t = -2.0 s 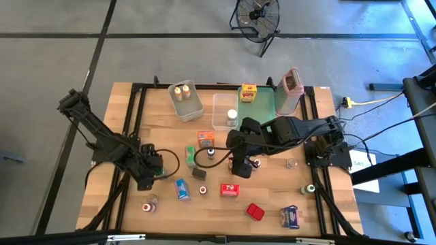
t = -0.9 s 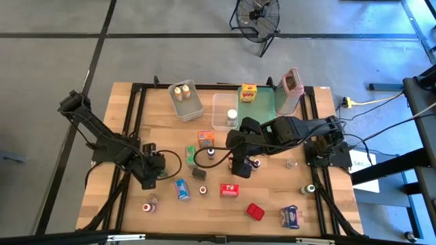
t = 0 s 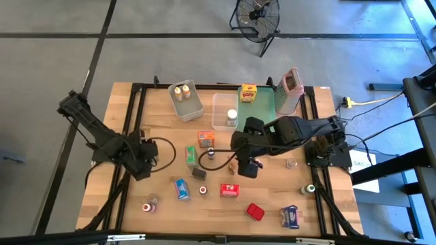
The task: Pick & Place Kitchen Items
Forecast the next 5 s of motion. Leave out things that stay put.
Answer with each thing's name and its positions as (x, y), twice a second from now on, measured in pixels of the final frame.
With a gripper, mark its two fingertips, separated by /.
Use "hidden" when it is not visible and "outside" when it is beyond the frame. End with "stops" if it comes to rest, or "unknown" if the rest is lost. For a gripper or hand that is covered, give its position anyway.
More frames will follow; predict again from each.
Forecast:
green-lidded spice jar: (154, 161) (167, 126) (193, 108) (217, 109) (223, 110) (222, 114) (223, 117) stops
robot's left gripper: (150, 150)/(152, 159) (161, 118)/(164, 128) (200, 89)/(200, 99) (219, 104)/(218, 112) (224, 104)/(223, 112) (222, 108)/(220, 116) (225, 112)/(223, 119) (224, 113)/(222, 121) (224, 113)/(222, 121) (226, 110)/(224, 119) (223, 109)/(221, 119)
robot's right gripper: (237, 158)/(240, 140) (253, 153)/(255, 133) (275, 150)/(273, 128) (280, 152)/(275, 130) (280, 152)/(275, 130) (279, 151)/(275, 129) (278, 150)/(275, 128) (278, 150)/(275, 128) (278, 148)/(275, 126) (278, 148)/(275, 126) (280, 153)/(275, 132)

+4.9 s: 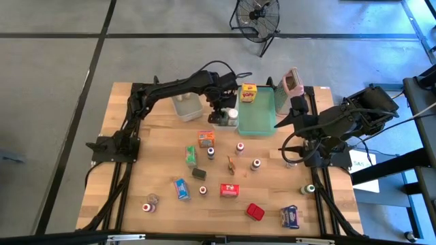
robot's left gripper: (225, 109)/(223, 118) (211, 116)/(211, 126) (208, 120)/(206, 130) (192, 110)/(190, 122) (175, 119)/(173, 130) (173, 132)/(171, 143) (174, 139)/(172, 150) stops
robot's right gripper: (279, 150)/(275, 129) (282, 157)/(276, 136) (280, 165)/(276, 145) (273, 175)/(276, 159) (260, 193)/(263, 177) (243, 191)/(243, 174) (236, 193)/(234, 176) (234, 199)/(232, 182) (233, 200)/(231, 184) (232, 200)/(231, 185) (231, 195)/(231, 186)

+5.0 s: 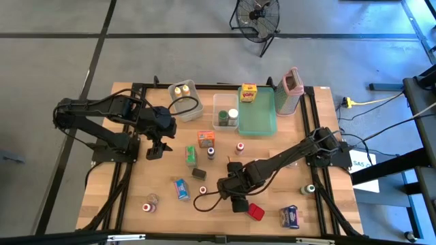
red box: hidden hidden hidden hidden (235, 144) (249, 110) (259, 101) (268, 91) (267, 93) stops
robot's right gripper: (231, 195)/(231, 186) (230, 194)/(229, 187) (231, 192)/(231, 183) (239, 175)/(238, 166) (240, 147)/(239, 139) (251, 111)/(251, 102) (264, 93)/(264, 85) (273, 90)/(274, 83) (268, 95)/(269, 89) stops

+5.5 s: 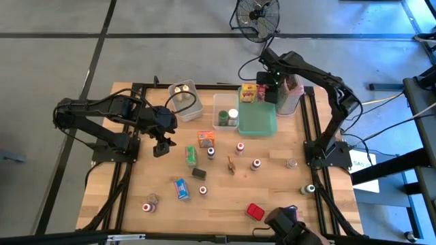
robot's left gripper: (175, 134)/(176, 145) (175, 134)/(176, 145) (175, 134)/(176, 145) (175, 134)/(176, 145) (175, 134)/(176, 145) (174, 134)/(174, 145) (175, 134)/(174, 145) (175, 134)/(173, 145) (171, 154)/(165, 166) (146, 184)/(137, 196) (140, 192)/(133, 205)
robot's right gripper: (267, 95)/(267, 89) (265, 96)/(266, 91) (264, 95)/(265, 88) (265, 94)/(267, 86) (265, 89)/(268, 81) (263, 90)/(266, 79) (260, 113)/(262, 102) (265, 148)/(265, 138) (262, 167)/(264, 155) (255, 181)/(257, 168) (255, 178)/(256, 166)

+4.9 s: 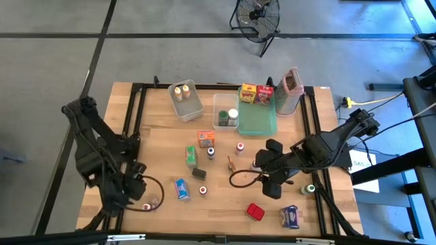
robot's left gripper: (141, 190)/(133, 203) (140, 197)/(133, 210) (146, 200)/(140, 213) (148, 202)/(143, 214) stops
robot's right gripper: (255, 179)/(257, 166) (258, 183)/(258, 170) (260, 188)/(259, 175) (260, 188)/(259, 175) (259, 188)/(259, 174) (258, 188)/(258, 175) (255, 184)/(255, 171) stops

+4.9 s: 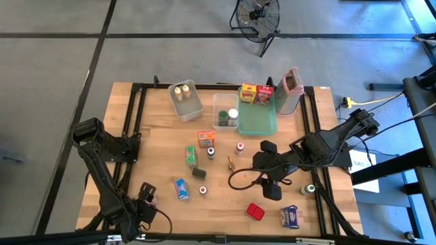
small pink bottle: (149, 208) (149, 208) hidden hidden hidden (161, 197) (177, 162) (183, 126) (183, 109) (183, 106) (183, 104)
robot's left gripper: (151, 202)/(145, 213) (150, 204)/(147, 210) (149, 206)/(146, 212) (147, 207)/(145, 213) (147, 207)/(146, 213) (158, 191)/(158, 197) (176, 159)/(176, 165) (181, 116)/(181, 121) (181, 100)/(179, 105) stops
robot's right gripper: (252, 183)/(252, 170) (253, 183)/(252, 170) (253, 183)/(252, 170) (253, 183)/(252, 170) (256, 189)/(254, 175) (270, 211)/(266, 196) (276, 217)/(271, 202) (270, 193)/(267, 178) (262, 172)/(261, 158) (256, 160)/(257, 146) (260, 149)/(261, 135)

